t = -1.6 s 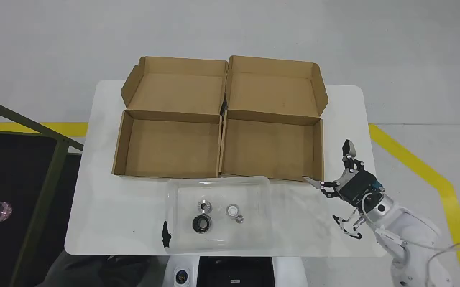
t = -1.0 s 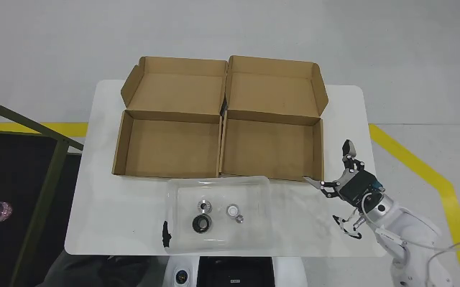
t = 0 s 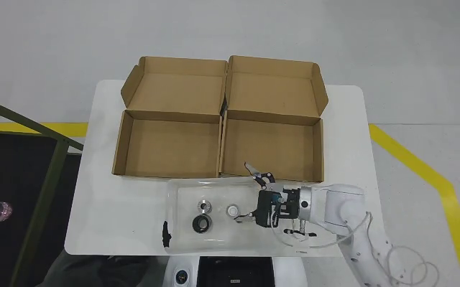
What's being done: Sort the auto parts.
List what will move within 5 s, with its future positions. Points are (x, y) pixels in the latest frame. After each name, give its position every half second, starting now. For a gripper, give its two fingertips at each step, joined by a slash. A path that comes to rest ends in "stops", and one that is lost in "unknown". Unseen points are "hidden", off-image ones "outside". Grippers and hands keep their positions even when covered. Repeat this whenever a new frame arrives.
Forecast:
white spray bottle: (233, 211) (233, 211) (233, 211) (233, 211) (229, 211) (220, 203) (236, 169) (256, 152) (258, 144) (251, 140) (245, 136)
robot's right gripper: (236, 221)/(243, 166) (226, 236)/(224, 182) (233, 240)/(230, 188) (231, 228)/(229, 195) (225, 218)/(224, 205) (215, 211)/(215, 196) (228, 177)/(232, 161) (247, 160)/(255, 143) (250, 144)/(257, 129) (244, 136)/(250, 125) (237, 139)/(242, 129)

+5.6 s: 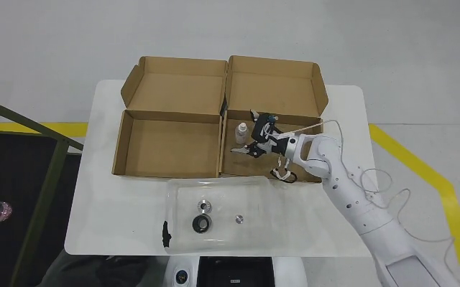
small metal fitting: (239, 219) (239, 219) (239, 219) hidden hidden (239, 219) (237, 217) (222, 207) (210, 189) (222, 179) (235, 168)
robot's right gripper: (232, 153)/(248, 114) (236, 185)/(246, 134) (236, 223)/(236, 170) (239, 236)/(234, 185) (240, 237)/(234, 190) (239, 233)/(234, 201) (237, 223)/(236, 215) (220, 213)/(219, 207) (207, 194)/(207, 188) (214, 182)/(215, 176) (228, 175)/(229, 169)

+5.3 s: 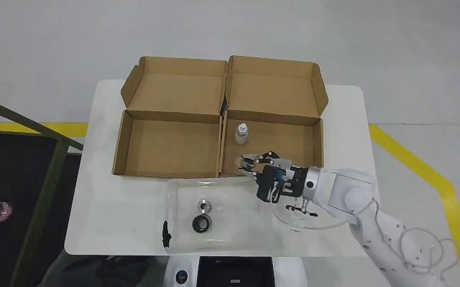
small metal fitting: (242, 162) (256, 151) hidden hidden hidden (257, 143) stops
robot's right gripper: (240, 165)/(241, 160) (250, 154)/(251, 149) (255, 146)/(256, 142) (254, 148)/(256, 140) (252, 149)/(257, 130) (241, 176)/(244, 152) (214, 207)/(212, 181) (204, 217)/(201, 194) (207, 213)/(205, 191) (207, 215)/(205, 194) (204, 217)/(201, 196)

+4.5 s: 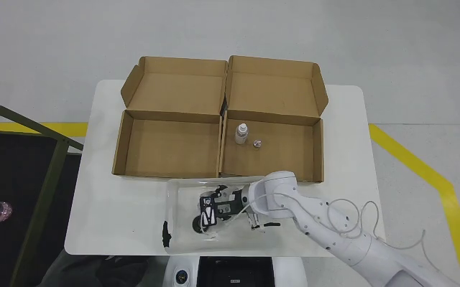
silver metal nut: (205, 207) hidden hidden (183, 196) (187, 179) (193, 158) (194, 145) hidden hidden hidden hidden
robot's right gripper: (207, 215)/(205, 194) (204, 217)/(201, 196) (199, 214)/(197, 201) (185, 210)/(183, 196) (180, 185)/(181, 169) (186, 167)/(189, 151) (189, 149)/(192, 136) (190, 141)/(192, 129) (194, 142)/(196, 131) (196, 144)/(198, 133) (188, 145)/(190, 125)

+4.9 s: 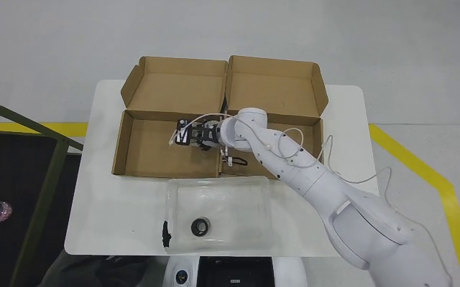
black cylindrical bushing: (201, 227) (201, 227) (201, 227) (201, 227) (201, 227) (201, 227) (200, 226) (197, 224) (193, 219) (193, 205) (198, 186)
robot's right gripper: (192, 145)/(195, 126) (176, 154)/(177, 131) (185, 198)/(183, 172) (192, 223)/(188, 196) (200, 236)/(195, 210) (209, 239)/(202, 211) (206, 239)/(197, 208) (198, 235)/(190, 212) (193, 229)/(186, 208) (191, 221)/(185, 198) (195, 198)/(191, 173)

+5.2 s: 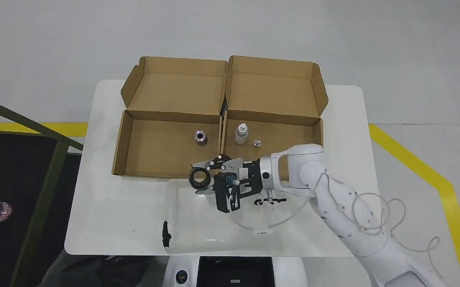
black cylindrical bushing: (200, 178) (199, 166) (195, 158) (192, 150) (190, 151) (191, 153) (192, 155) stops
robot's right gripper: (197, 191)/(194, 165) (195, 178)/(194, 151) (192, 166)/(192, 139) (189, 159)/(191, 135) (187, 163)/(188, 142) (187, 164)/(189, 145) (189, 165)/(190, 146) (182, 163)/(183, 136) (184, 164)/(187, 128) (208, 171)/(222, 127) (256, 164)/(290, 123)

